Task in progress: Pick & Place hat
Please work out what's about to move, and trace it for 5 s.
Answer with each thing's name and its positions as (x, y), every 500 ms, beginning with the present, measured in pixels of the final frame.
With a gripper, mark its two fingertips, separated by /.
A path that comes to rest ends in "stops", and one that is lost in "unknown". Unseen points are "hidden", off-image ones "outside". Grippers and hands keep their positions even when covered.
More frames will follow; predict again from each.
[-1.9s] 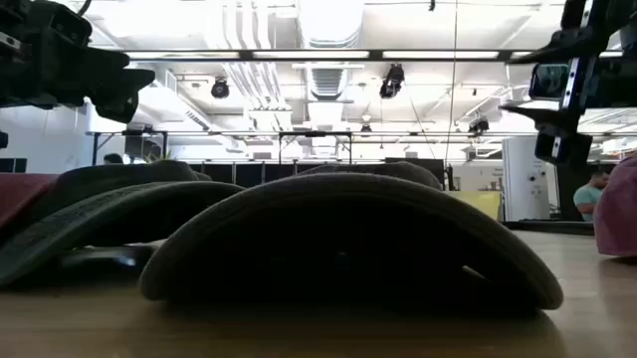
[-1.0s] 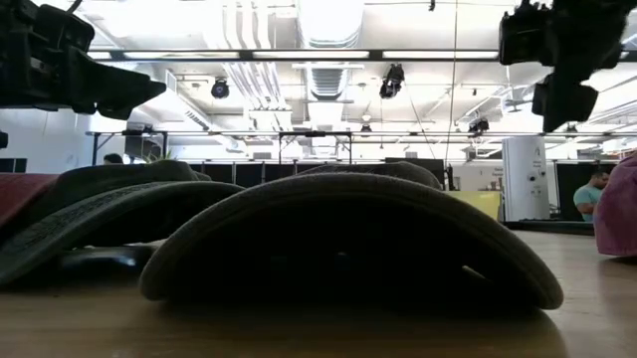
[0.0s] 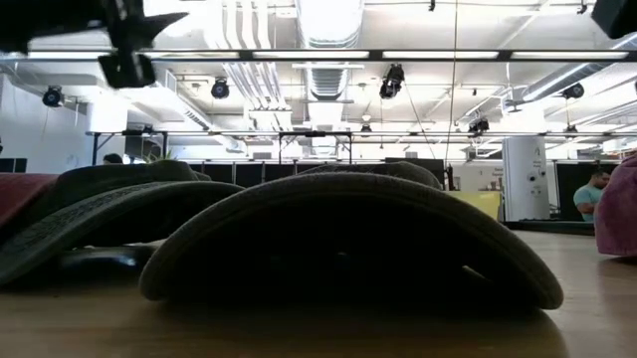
maroon baseball cap: (619, 207) (628, 219) (632, 217) (628, 218) (627, 218) (627, 222) (630, 218) (633, 213) (635, 209) hidden (489, 65)
robot's left gripper: (202, 33)/outside (333, 1)/outside (467, 6)/outside outside outside outside outside outside outside (606, 34)/(607, 34) outside
robot's right gripper: outside outside outside outside outside outside outside outside outside outside outside/(563, 7)

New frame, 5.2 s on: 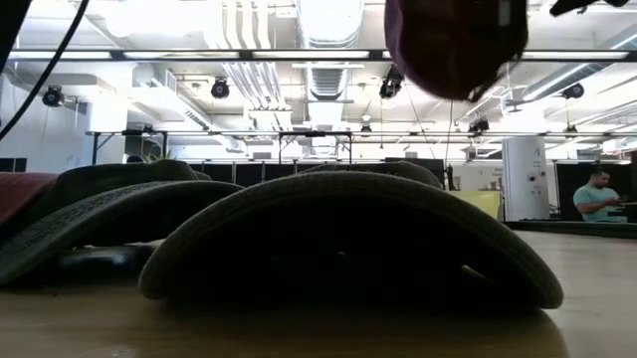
maroon baseball cap: (455, 38) (411, 40) (470, 78) (461, 81) (452, 84) (442, 73) (429, 54) (414, 47) (412, 46) (425, 46) (455, 41)
robot's left gripper: outside outside (393, 36)/(393, 36) (428, 14)/(428, 13) (422, 1)/(422, 1) (368, 17)/(368, 17) outside outside outside outside outside
robot's right gripper: outside/(550, 16) (549, 16)/(552, 42) outside/(550, 30) (539, 13)/(541, 43) (516, 34)/(524, 58) (527, 37)/(535, 61) (532, 52)/(542, 72) (540, 39)/(544, 65) (528, 35)/(537, 61) (519, 32)/(532, 58) (530, 68)/(543, 96)

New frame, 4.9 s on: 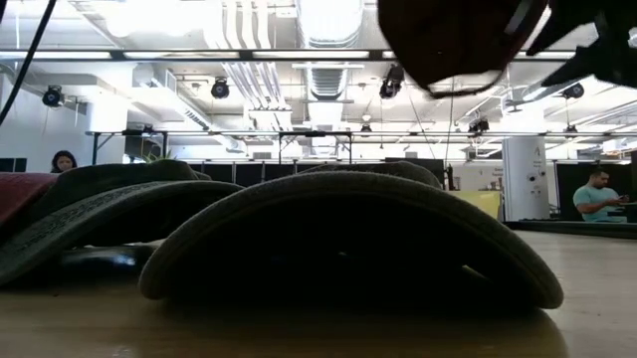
maroon baseball cap: (459, 36) (427, 78) (455, 87) (486, 85) (488, 90) (500, 133) (511, 175) (491, 190) (475, 191) stops
dark grey baseball cap: (350, 239) (350, 239) (324, 241) (304, 243) (303, 242) (302, 240) (301, 237) (309, 223) (312, 221) stops
robot's left gripper: outside outside (371, 3)/(371, 3) outside (385, 21)/(385, 21) (408, 91)/(408, 90) (387, 151)/(390, 148) (385, 173)/(388, 171) (379, 186)/(383, 184) (388, 184)/(392, 181) (406, 167)/(409, 164)
robot's right gripper: (528, 61)/(542, 89) (540, 88)/(549, 114) (560, 144)/(568, 163) (545, 129)/(549, 155) (498, 91)/(502, 125) (484, 109)/(495, 141) (463, 146)/(480, 181) (420, 189)/(438, 213) (438, 170)/(449, 194) (527, 176)/(518, 194) (481, 226)/(476, 238)

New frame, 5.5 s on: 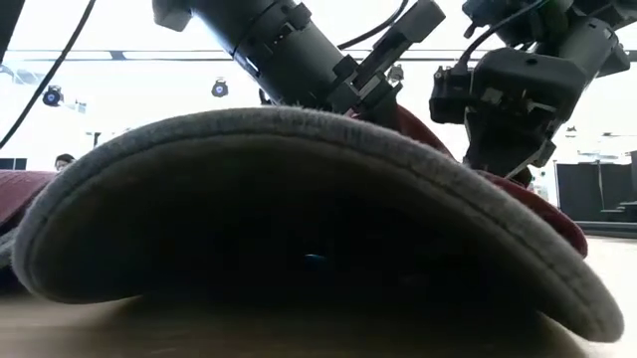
maroon baseball cap: (478, 195) (503, 173) (495, 151) (479, 128) (458, 107) (460, 107) (459, 103) (456, 94) (454, 80) (455, 68) (453, 73)
robot's left gripper: (406, 184)/(409, 180) (430, 152)/(433, 148) (442, 113)/(444, 109) (432, 97)/(433, 93) (418, 106)/(421, 103) (419, 104)/(422, 101) (419, 99)/(422, 96) (419, 95)/(422, 92) (414, 95)/(416, 93) (414, 84)/(417, 84) (410, 80)/(419, 81)
robot's right gripper: (449, 213)/(450, 228) (485, 174)/(477, 190) (483, 98)/(476, 120) (511, 93)/(513, 109) (522, 84)/(530, 109) (480, 55)/(492, 85) (463, 38)/(483, 83) (448, 37)/(466, 81) (450, 29)/(469, 74) (461, 55)/(469, 72) (461, 66)/(462, 66)

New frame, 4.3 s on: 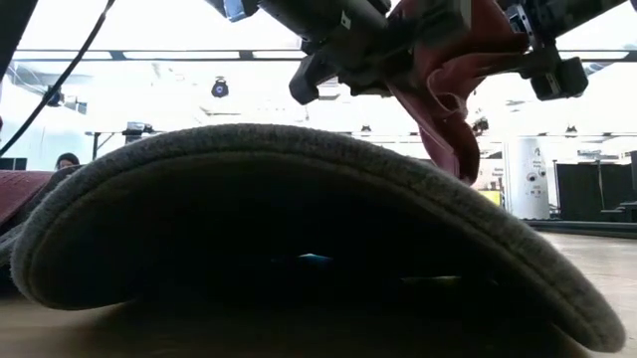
maroon baseball cap: (454, 72) (458, 64) (445, 86) (433, 109) (422, 131) (419, 150) (416, 168) (413, 184) hidden hidden hidden
robot's left gripper: (412, 88)/(415, 87) (418, 73)/(421, 72) (368, 59)/(386, 60) (387, 74)/(410, 63) (376, 109)/(401, 92) (379, 99)/(396, 87) (366, 104)/(371, 98) (350, 112)/(352, 110) stops
robot's right gripper: (456, 46)/(472, 77) (464, 65)/(465, 65) (456, 59)/(456, 59) (446, 48)/(446, 48) (418, 98)/(418, 98) (398, 138)/(398, 138) (393, 164)/(393, 164) (405, 180)/(406, 183) (417, 174)/(419, 180) (397, 168)/(400, 173) (428, 168)/(431, 170)

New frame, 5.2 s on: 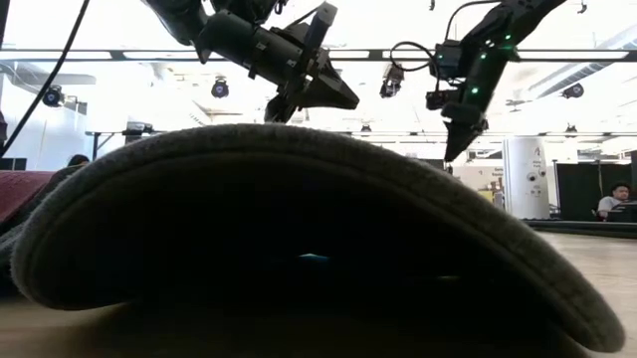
dark grey baseball cap: (317, 231) (317, 231) (317, 231) (317, 231) (317, 231) (317, 231) (399, 233) (532, 236) (557, 233) (562, 233) (565, 233)
dark grey baseball cap: (113, 217) (113, 217) (113, 217) (113, 217) (113, 217) (113, 217) (184, 220) (308, 225) (352, 225) (356, 225) (361, 224)
maroon baseball cap: (18, 201) (18, 201) (18, 201) (18, 201) (18, 201) (18, 201) (46, 212) (96, 228) (117, 225) (136, 206) (173, 161)
robot's left gripper: (353, 106)/(355, 103) (349, 115)/(351, 113) (294, 143)/(295, 140) (262, 136)/(264, 134) (73, 107)/(74, 104) outside outside (106, 204)/(107, 202) (63, 194)/(63, 192) (156, 170)/(157, 166) (182, 36)/(183, 29)
robot's right gripper: (447, 163)/(450, 163) (448, 180)/(454, 182) (457, 159)/(463, 166) (493, 133)/(495, 148) (523, 137)/(517, 159) (436, 87)/(438, 128) (336, 87)/(350, 132) (259, 132)/(283, 172) (234, 160)/(263, 200) (226, 140)/(244, 171) (257, 56)/(258, 58)

